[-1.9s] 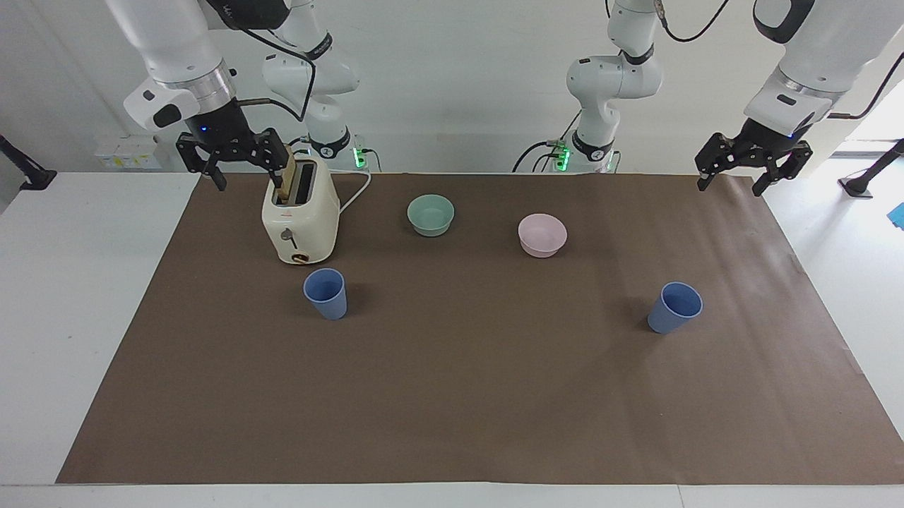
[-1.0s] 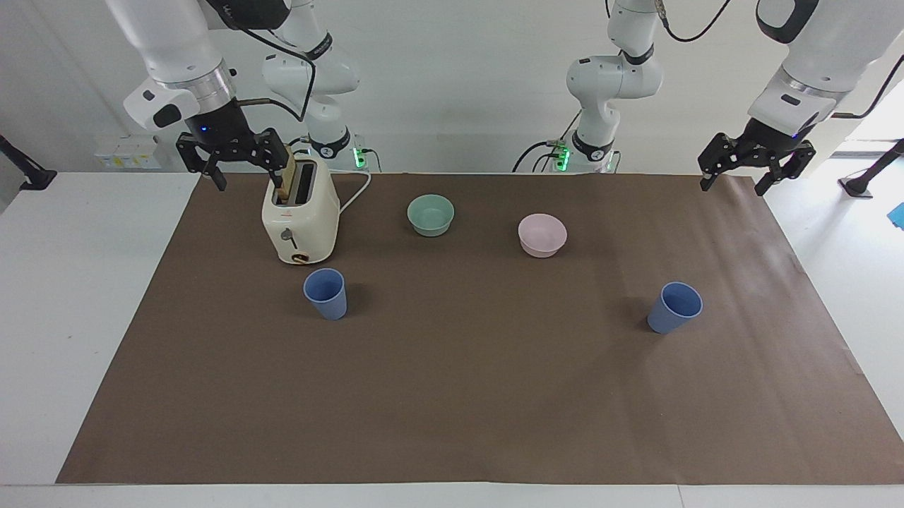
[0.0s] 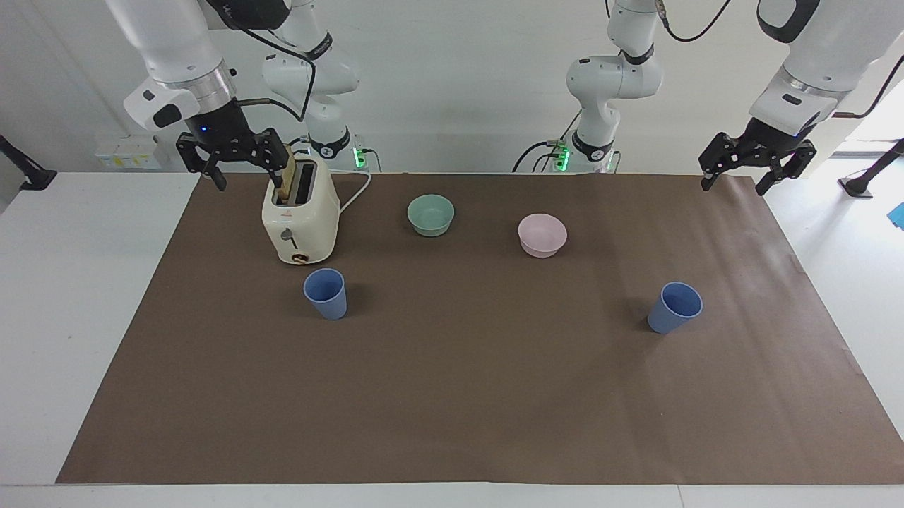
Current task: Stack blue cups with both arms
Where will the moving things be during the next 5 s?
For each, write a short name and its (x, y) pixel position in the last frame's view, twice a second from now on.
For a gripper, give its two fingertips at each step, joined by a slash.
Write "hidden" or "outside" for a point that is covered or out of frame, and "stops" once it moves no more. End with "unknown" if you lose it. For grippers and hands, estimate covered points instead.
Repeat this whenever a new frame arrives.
robot's left gripper: (708, 187)/(760, 191) (708, 187)/(759, 191) (708, 187)/(759, 191) (708, 187)/(759, 191) (707, 187)/(759, 191) (709, 189)/(760, 192) (705, 214)/(754, 217) (695, 249)/(742, 251) (689, 287)/(733, 289) (684, 305)/(726, 308) (676, 306)/(716, 309)

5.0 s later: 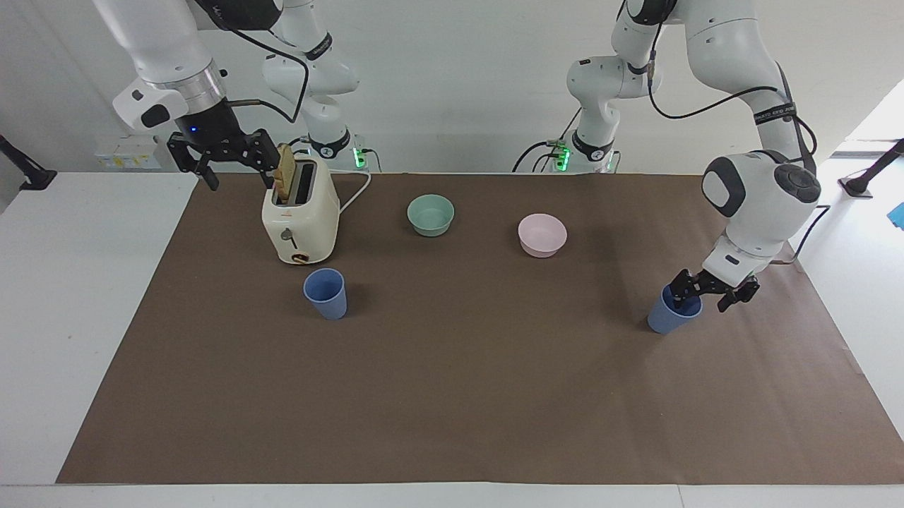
blue cup: (675, 308) (673, 308) (667, 305) (597, 303) (564, 300) (494, 289) stops
robot's left gripper: (676, 306)/(716, 309) (688, 311)/(693, 311) (685, 310)/(687, 310) (615, 307)/(616, 307) (536, 294)/(537, 294) (508, 291)/(510, 291) (501, 295)/(522, 294) (549, 273)/(590, 274) (639, 242)/(686, 247) (696, 215)/(747, 219) (701, 212)/(753, 216)
robot's right gripper: (217, 187)/(268, 185) (217, 187)/(268, 185) (217, 187)/(268, 185) (216, 187)/(267, 186) (213, 187)/(264, 186) (213, 187)/(264, 186) (213, 187)/(265, 186) (220, 198)/(271, 197) (250, 246)/(296, 244) (275, 280)/(318, 277) (288, 291)/(328, 288)

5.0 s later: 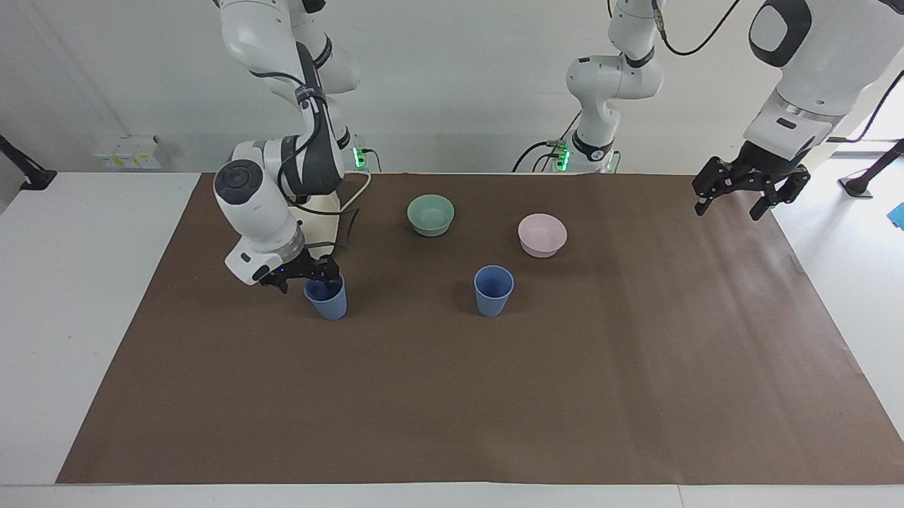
blue cup: (326, 294) (326, 294) (325, 288) (326, 281) (358, 273) (437, 259) (457, 251) (491, 255) (496, 264) (497, 271) (497, 280)
robot's left gripper: (702, 212)/(753, 216) (691, 208)/(741, 212) (689, 202)/(739, 207) (691, 199)/(741, 203) stops
robot's right gripper: (287, 291)/(328, 287) (301, 295)/(320, 294) (308, 295)/(310, 294) (309, 276)/(311, 276) (368, 268)/(370, 268) (418, 255)/(420, 255) (465, 247)/(466, 247) (475, 254)/(477, 254) (475, 266)/(477, 266) (477, 270)/(479, 270) (478, 280)/(480, 280)

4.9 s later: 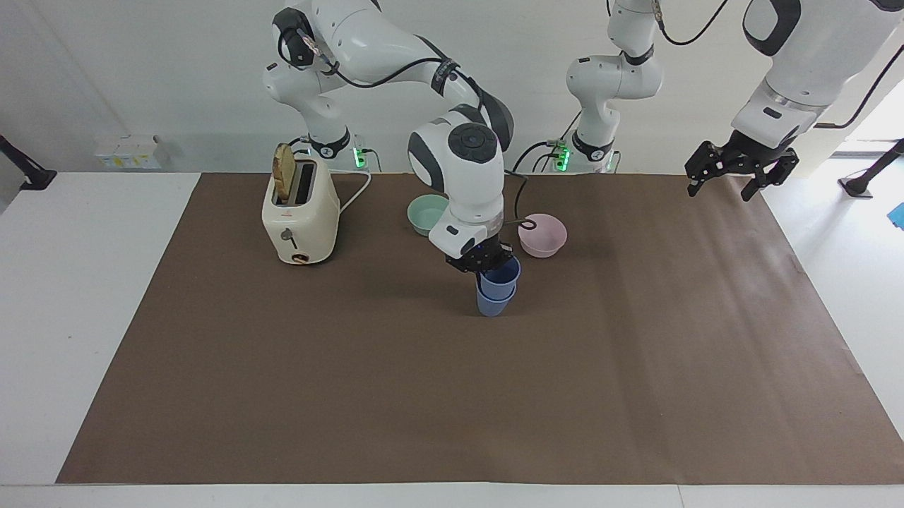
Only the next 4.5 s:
robot's right gripper: (478, 279)/(480, 279) (476, 280)/(481, 280) (464, 277)/(498, 274) (422, 256)/(467, 255) (342, 241)/(391, 239) (279, 230)/(332, 228) (233, 219)/(288, 219) (230, 207)/(282, 208) stops

